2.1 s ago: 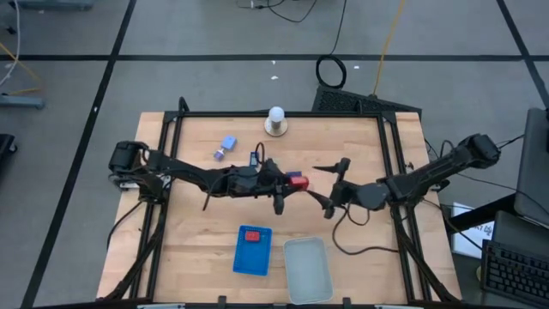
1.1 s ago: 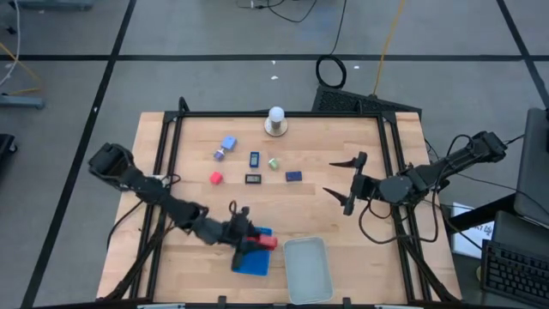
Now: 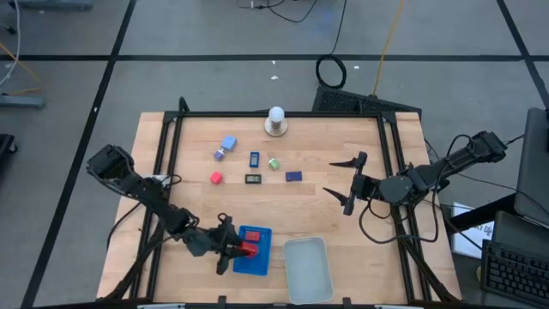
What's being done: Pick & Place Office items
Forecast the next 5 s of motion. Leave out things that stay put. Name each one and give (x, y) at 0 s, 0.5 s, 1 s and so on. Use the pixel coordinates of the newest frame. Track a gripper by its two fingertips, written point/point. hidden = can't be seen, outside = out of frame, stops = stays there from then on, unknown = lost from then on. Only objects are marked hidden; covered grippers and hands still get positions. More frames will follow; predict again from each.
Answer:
robot's left gripper: (250, 247)/(250, 254) (254, 247)/(254, 255) (256, 245)/(256, 259) (258, 247)/(255, 261) (259, 227)/(256, 244) (253, 192)/(253, 206) (245, 175)/(247, 183) (234, 168)/(235, 176) (230, 160)/(232, 165) (229, 159)/(232, 166) (228, 156)/(231, 163)
robot's right gripper: (324, 187)/(330, 164) (323, 187)/(330, 164) (324, 187)/(330, 164) (323, 187)/(330, 164) (323, 188)/(329, 165) (325, 193)/(329, 170) (326, 192)/(330, 170) (336, 186)/(341, 164) (341, 184)/(345, 162) (342, 180)/(346, 160) (314, 162)/(326, 145)

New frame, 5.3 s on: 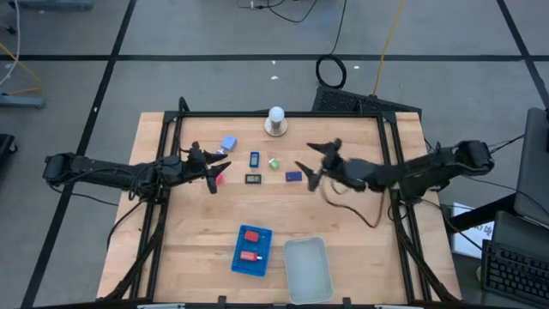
green charger plug: (274, 164) (274, 164) (274, 164) (274, 164) (274, 163) (274, 165) (275, 175) stops
robot's left gripper: (228, 155)/(231, 162) (228, 156)/(231, 162) (228, 156)/(231, 162) (228, 156)/(231, 162) (228, 156)/(231, 162) (233, 165)/(235, 171) (250, 169)/(251, 177) (275, 177)/(277, 186) (279, 176)/(281, 185) (279, 179)/(281, 186) (279, 178)/(280, 182)
robot's right gripper: (296, 160)/(307, 143) (274, 165)/(282, 152) (270, 169)/(277, 156) (272, 168)/(278, 159) (272, 165)/(274, 159) (274, 171)/(275, 164) (276, 180)/(276, 172) stops

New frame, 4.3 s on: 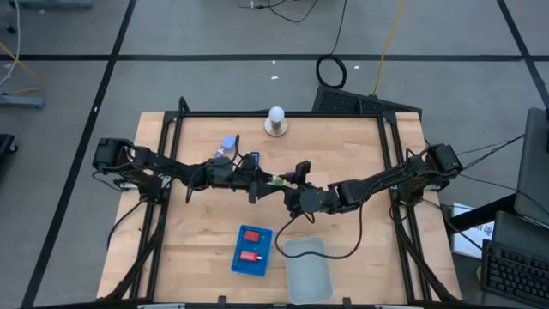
green charger plug: (277, 180) (277, 179) (276, 182) (272, 192) (264, 216) (257, 238) (257, 241) (257, 244) stops
robot's left gripper: (279, 178)/(281, 188) (279, 179)/(280, 183) (279, 174)/(281, 179) (279, 187)/(278, 194) (272, 214)/(268, 221) (260, 242)/(256, 252) (266, 246)/(264, 254) (266, 241)/(264, 252) (263, 242)/(259, 252) (248, 210)/(243, 222) (238, 186)/(236, 197)
robot's right gripper: (279, 182)/(280, 175) (279, 181)/(280, 174) (279, 188)/(282, 174) (302, 185)/(307, 168) (327, 186)/(330, 169) (333, 185)/(334, 168) (333, 184)/(335, 168) (333, 184)/(335, 168) (333, 184)/(335, 168) (335, 187)/(336, 170) (342, 192)/(341, 177)

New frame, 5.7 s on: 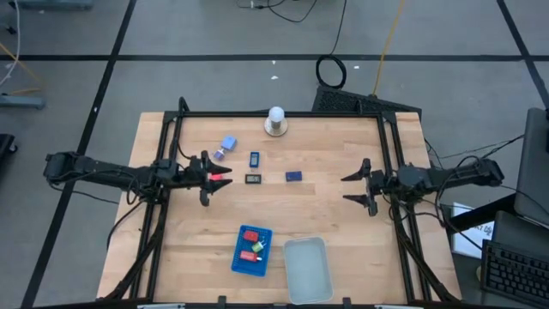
pink charger plug: (216, 178) (216, 178) (216, 178) (217, 178) (218, 180) (220, 178) (221, 176) (221, 175) (221, 173) (239, 185) (241, 213)
robot's left gripper: (232, 170)/(233, 180) (232, 170)/(233, 180) (230, 172)/(233, 180) (213, 168)/(220, 172) (214, 175)/(220, 180) (213, 178)/(219, 183) (220, 175)/(226, 182) (221, 175)/(225, 180) (221, 171)/(226, 177) (238, 183)/(240, 190) (242, 209)/(240, 218)

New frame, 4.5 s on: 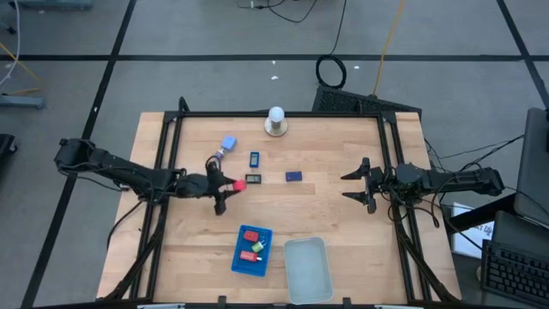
pink charger plug: (239, 185) (241, 213) (244, 232) (246, 252) (248, 264) stops
robot's left gripper: (238, 183)/(240, 190) (242, 209)/(240, 218) (246, 233)/(244, 243) (251, 256)/(248, 266) (248, 261)/(246, 270) (249, 258)/(246, 272) (253, 251)/(249, 267) (249, 217)/(246, 233) (240, 175)/(243, 185) (208, 135)/(215, 138) (211, 134)/(220, 139)

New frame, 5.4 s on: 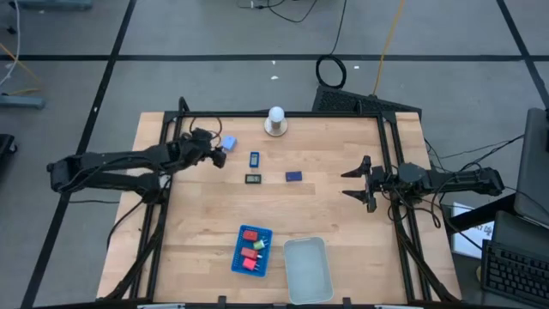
robot's left gripper: (210, 140)/(223, 146) (211, 148)/(223, 154) (213, 152)/(225, 159) (214, 154)/(224, 161) (218, 157)/(222, 160) (221, 157)/(225, 161) (235, 161)/(239, 166) (239, 169)/(241, 171) (233, 163)/(241, 171) (231, 164)/(241, 172) (228, 163)/(238, 171)

